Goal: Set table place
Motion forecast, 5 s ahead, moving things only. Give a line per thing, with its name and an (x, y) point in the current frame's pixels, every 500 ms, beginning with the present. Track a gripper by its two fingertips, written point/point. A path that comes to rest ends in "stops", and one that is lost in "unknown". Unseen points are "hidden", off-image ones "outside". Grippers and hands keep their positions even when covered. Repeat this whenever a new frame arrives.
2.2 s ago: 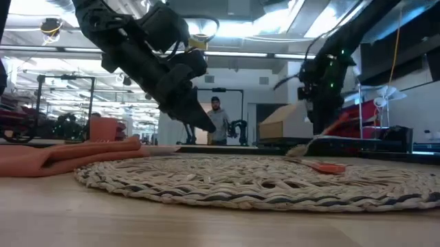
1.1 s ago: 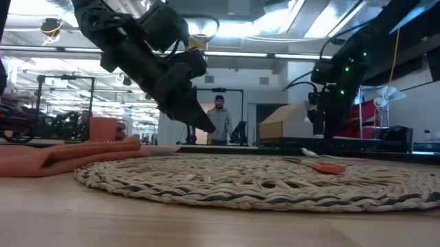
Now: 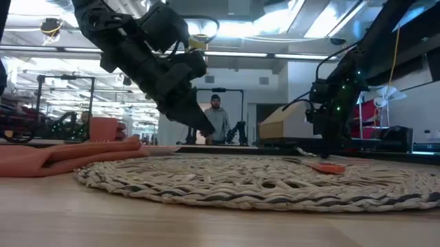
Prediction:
spoon with orange handle: (332, 154) (339, 121) (352, 93) (375, 75) (364, 101) (354, 136) (354, 143) (352, 152) (349, 161) (351, 161) (353, 161)
left gripper: (213, 132)/(208, 134) (213, 133)/(208, 134) (213, 133)/(208, 134) (214, 132)/(209, 134) (214, 131)/(208, 133) (210, 135)/(206, 137) (208, 135)/(204, 137) (204, 139)/(200, 140) (200, 142)/(196, 143) stops
right gripper: (324, 157)/(327, 156) (329, 123)/(332, 121) (336, 97)/(339, 94) (345, 82)/(349, 78) (326, 109)/(333, 106) (325, 139)/(331, 135) (327, 149)/(333, 145) (325, 156)/(331, 153) (323, 163)/(330, 160) (325, 161)/(333, 159) (328, 159)/(337, 158)

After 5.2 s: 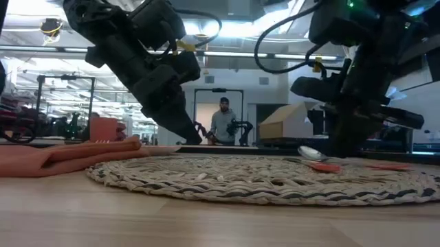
white and orange plate: (146, 150) (146, 150) (146, 150) (146, 150) (146, 150) (146, 150) (146, 150) (144, 150) (138, 150) (135, 150) (134, 150)
left gripper: (200, 143)/(196, 144) (200, 143)/(196, 144) (200, 142)/(196, 143) (195, 139)/(192, 140) (174, 128)/(170, 128) (148, 134)/(146, 134) (146, 143)/(143, 142) (144, 148)/(140, 148) (142, 149)/(137, 148) (140, 149)/(133, 148) (137, 150)/(131, 149)
right gripper: (329, 158)/(338, 157) (331, 158)/(343, 157) (330, 151)/(342, 150) (309, 126)/(317, 124) (274, 95)/(278, 95) (274, 103)/(277, 103) (274, 105)/(278, 105) stops

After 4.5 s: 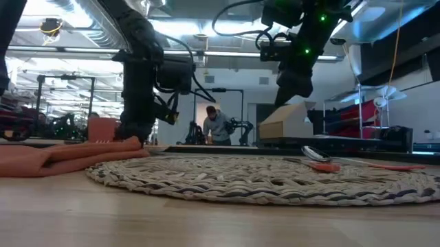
white and orange plate: (135, 150) (134, 150) (132, 150) (131, 150) (131, 150) (131, 150) (133, 148) (145, 139) (157, 131) (169, 125) (181, 121)
left gripper: (140, 149)/(133, 148) (137, 150)/(131, 149) (138, 150)/(131, 149) (135, 150)/(129, 149) (133, 149)/(128, 149) (133, 149)/(128, 148) (134, 145)/(130, 144) (146, 129)/(143, 128) (158, 113)/(156, 112) (171, 102)/(168, 100) (183, 94)/(181, 93)
right gripper: (275, 106)/(278, 106) (276, 106)/(279, 106) (276, 106)/(279, 106) (276, 107)/(279, 107) (276, 107)/(279, 107) (276, 108)/(280, 108) (279, 104)/(282, 105) (292, 88)/(295, 89) (305, 72)/(308, 73) (311, 66)/(313, 67) (311, 67)/(314, 67)

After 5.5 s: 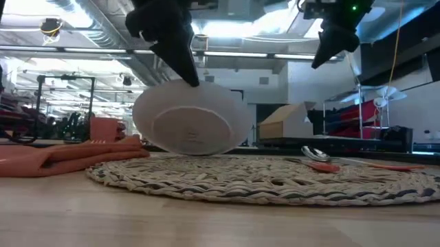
white and orange plate: (192, 117) (207, 110) (223, 120) (224, 137) (221, 153) (221, 153) (221, 153) (221, 153) (220, 154) stops
left gripper: (196, 86)/(193, 85) (212, 69)/(208, 69) (233, 88)/(229, 87) (234, 96)/(231, 94) (230, 97)/(227, 96) (210, 141)/(208, 140) (207, 149)/(204, 148) (216, 136)/(213, 135) (209, 147)/(206, 146) (198, 120)/(194, 119) (124, 110)/(119, 109)
right gripper: (312, 67)/(315, 68) (312, 67)/(315, 68) (312, 67)/(315, 68) (312, 67)/(315, 68) (312, 67)/(315, 68) (311, 68)/(314, 69) (311, 68)/(314, 69) (312, 69)/(315, 69) (314, 70)/(317, 71) (327, 83)/(331, 83) (371, 131)/(377, 130)

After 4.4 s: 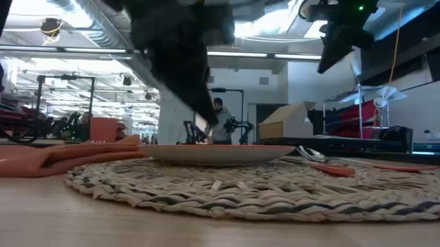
spoon with orange handle: (366, 162) (366, 162) (366, 162) (366, 162) (371, 162) (376, 163) (380, 163) (382, 164) stops
white and orange plate: (217, 154) (217, 154) (217, 154) (217, 154) (220, 154) (223, 154) (226, 154) (228, 154) (231, 154) stops
round woven placemat: (265, 187) (265, 187) (265, 187) (265, 187) (267, 188) (270, 189) (272, 190) (274, 190) (276, 189) stops
knife with orange handle: (320, 167) (320, 167) (320, 167) (320, 167) (324, 167) (327, 168) (331, 168) (333, 168) (335, 168) stops
left gripper: (216, 125)/(212, 124) (124, 102)/(120, 100) (124, 144)/(118, 143) (131, 165)/(124, 165) (136, 167)/(129, 166) (142, 168)/(134, 168) (147, 170)/(139, 169) (151, 171)/(143, 170) (154, 171)/(146, 170) (158, 172)/(150, 170) (159, 172)/(151, 170)
right gripper: (318, 72)/(322, 73) (363, 126)/(368, 126) (403, 150)/(409, 149) (410, 169)/(422, 169) outside outside outside outside outside (439, 166)/(439, 165) (430, 167)/(438, 166)

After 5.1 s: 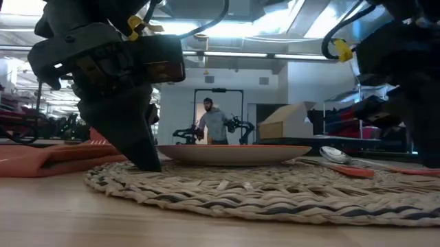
spoon with orange handle: (385, 164) (385, 164) (384, 164) (378, 164) (374, 164) (371, 164) (368, 164) (364, 163) (362, 163) (360, 163) (357, 162)
white and orange plate: (234, 154) (234, 154) (235, 154) (231, 154) (228, 154) (226, 154) (224, 154) (222, 154) (221, 154) stops
round woven placemat: (279, 189) (279, 189) (281, 188) (277, 186) (274, 185) (272, 184) (269, 183) (266, 183) (265, 182) stops
knife with orange handle: (338, 168) (338, 168) (337, 168) (330, 167) (325, 167) (324, 167) (322, 166) (319, 166) (318, 166) (317, 166) (314, 166)
left gripper: (159, 172)/(151, 170) (159, 172)/(151, 170) (162, 172)/(155, 170) (171, 144)/(165, 144) (127, 136)/(122, 136) (101, 143)/(96, 143) (112, 145)/(107, 143) (122, 146)/(117, 144) (122, 126)/(118, 125) (114, 99)/(112, 98) (109, 100)/(106, 100)
right gripper: (428, 167)/(437, 167) (423, 165)/(433, 164) (417, 170)/(429, 169) (408, 171)/(421, 170) (404, 171)/(417, 170) (402, 171)/(415, 170) (399, 170)/(412, 170) (396, 170)/(409, 170) (394, 170)/(407, 169) (392, 169)/(404, 169) (388, 169)/(400, 168)

